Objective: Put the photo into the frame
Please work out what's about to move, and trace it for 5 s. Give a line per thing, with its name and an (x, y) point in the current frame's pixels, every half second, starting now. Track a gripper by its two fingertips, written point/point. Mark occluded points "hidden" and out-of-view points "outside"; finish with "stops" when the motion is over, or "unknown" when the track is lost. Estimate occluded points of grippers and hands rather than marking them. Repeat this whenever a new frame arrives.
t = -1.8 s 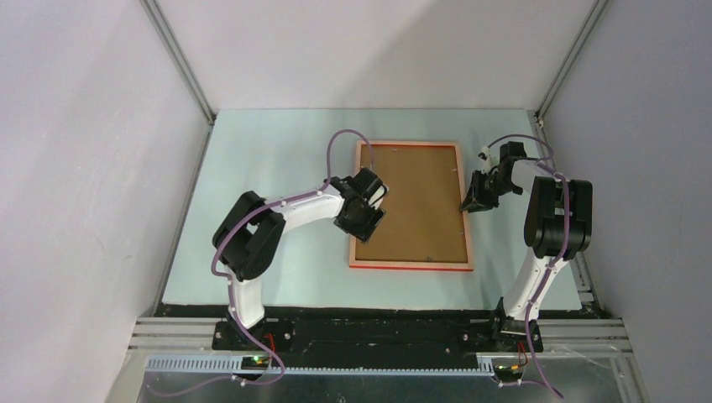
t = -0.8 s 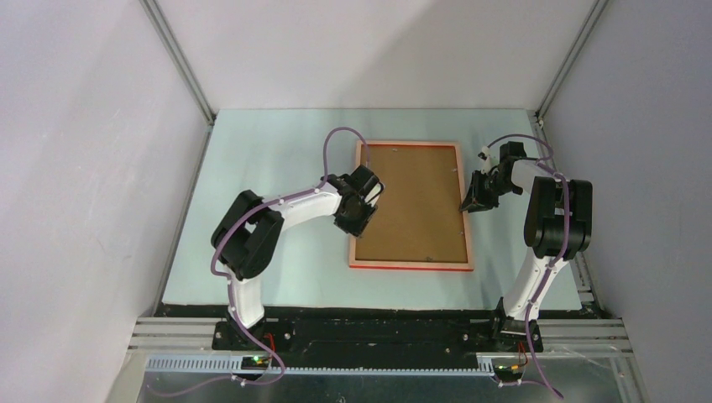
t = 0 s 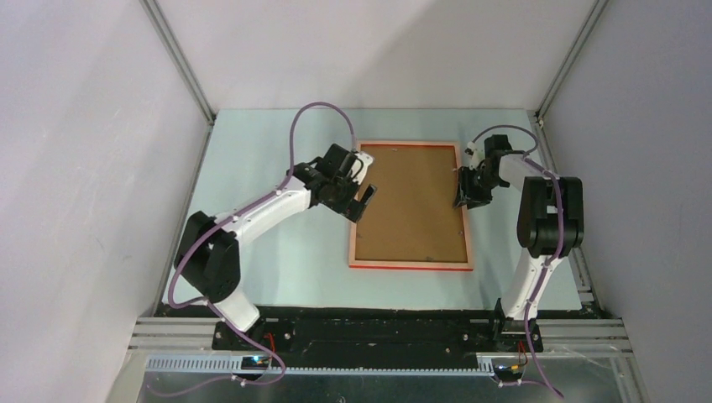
red picture frame with photo: (409, 203) (411, 196) (406, 212) (394, 222) stops
robot's left gripper: (333, 200)/(359, 216) (311, 186)/(338, 199) (297, 186)/(325, 198) (299, 199)/(325, 212) (306, 205)/(329, 218) (316, 202)/(334, 210) (320, 202)/(332, 206) (322, 202)/(329, 204) (323, 202)/(327, 203) (323, 202)/(327, 203) (318, 202)/(333, 206)
robot's right gripper: (455, 206)/(465, 207) (463, 193)/(463, 193) (450, 184)/(451, 184) (425, 186)/(425, 186) (420, 183)/(420, 182) (419, 183)/(421, 177) (423, 184)/(428, 175) (434, 179)/(445, 169) (437, 189)/(449, 179) (443, 191)/(457, 182) (452, 203)/(472, 195)

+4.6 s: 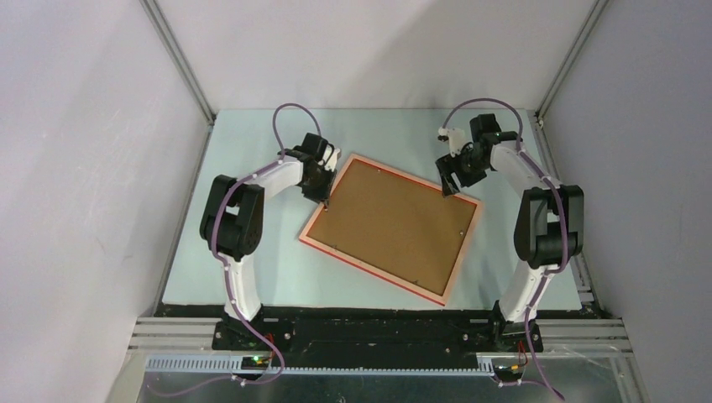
robot's right gripper: (445, 195)/(461, 185) (453, 207)/(474, 201) (453, 210)/(474, 205) (457, 209)/(479, 205) (459, 215)/(481, 213) (464, 225)/(484, 226) (469, 222)/(476, 222) (472, 203)/(472, 203) (465, 196)/(472, 196) (461, 202)/(475, 202) (462, 213)/(477, 213)

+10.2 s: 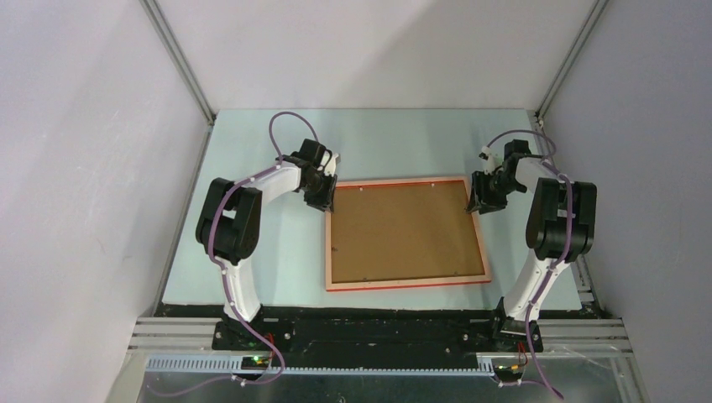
red picture frame with photo: (404, 230) (404, 230) (404, 230) (404, 230) (403, 230) (399, 225) (392, 214) (391, 208) (391, 204) stops
robot's left gripper: (327, 210)/(332, 211) (327, 210)/(332, 211) (327, 210)/(332, 211) (327, 210)/(332, 211) (327, 210)/(332, 211) (322, 203)/(327, 203) (321, 191)/(325, 192) (321, 180)/(325, 180) (307, 172)/(330, 172) (290, 160)/(317, 165) (285, 177)/(312, 186)
robot's right gripper: (468, 211)/(479, 212) (469, 221)/(480, 221) (470, 223)/(480, 224) (472, 224)/(478, 224) (473, 224)/(477, 224) (467, 221)/(470, 222) (461, 213)/(464, 213) (459, 200)/(462, 200) (453, 189)/(473, 189) (444, 200)/(467, 190) (420, 227)/(435, 209)

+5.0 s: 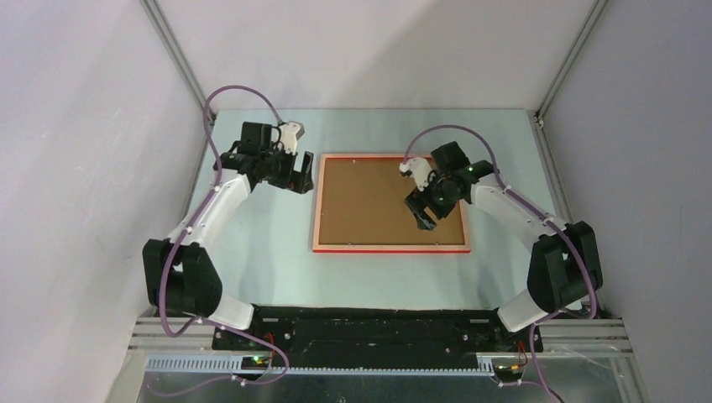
red picture frame with photo: (390, 201) (390, 201) (390, 201) (390, 201) (390, 201) (390, 199) (398, 185) (405, 187) (407, 186) (407, 181) (403, 177)
robot's left gripper: (285, 177)/(312, 186) (283, 182)/(310, 192) (283, 185)/(309, 196) (284, 185)/(309, 196) (284, 185)/(309, 195) (286, 178)/(311, 199) (330, 178)/(344, 213) (364, 179)/(369, 213) (372, 184)/(374, 200) (375, 189)/(375, 196) (371, 186)/(372, 194)
robot's right gripper: (420, 227)/(435, 209) (403, 250)/(412, 229) (404, 256)/(411, 238) (406, 256)/(411, 243) (408, 250)/(409, 246) (405, 246)/(406, 242) (405, 210)/(406, 206) (412, 206)/(414, 203) (415, 200)/(416, 198) (418, 197)/(423, 189) (432, 180)/(446, 161)

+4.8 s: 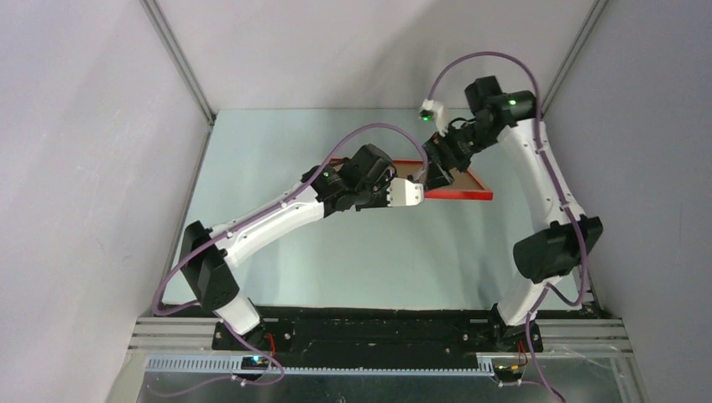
red picture frame with photo: (406, 179) (398, 175) (383, 178) (376, 166) (356, 157) (336, 154) (336, 158) (354, 179) (364, 188) (372, 189) (378, 197)
robot's left gripper: (374, 188)/(374, 195) (370, 179)/(372, 187) (370, 164)/(374, 171) (362, 150)/(367, 155) (343, 135)/(349, 138) (315, 129)/(321, 130) (304, 133)/(309, 132) (313, 163)/(318, 161) (319, 185)/(322, 182) (327, 191)/(331, 188) (329, 210)/(338, 205)
robot's right gripper: (425, 189)/(436, 173) (434, 175)/(450, 154) (447, 160)/(469, 141) (450, 160)/(471, 146) (456, 155)/(475, 147) (454, 158)/(473, 153) (447, 166)/(465, 165) (424, 176)/(439, 181) (412, 191)/(426, 199) (413, 191)/(428, 200) (420, 189)/(434, 198)

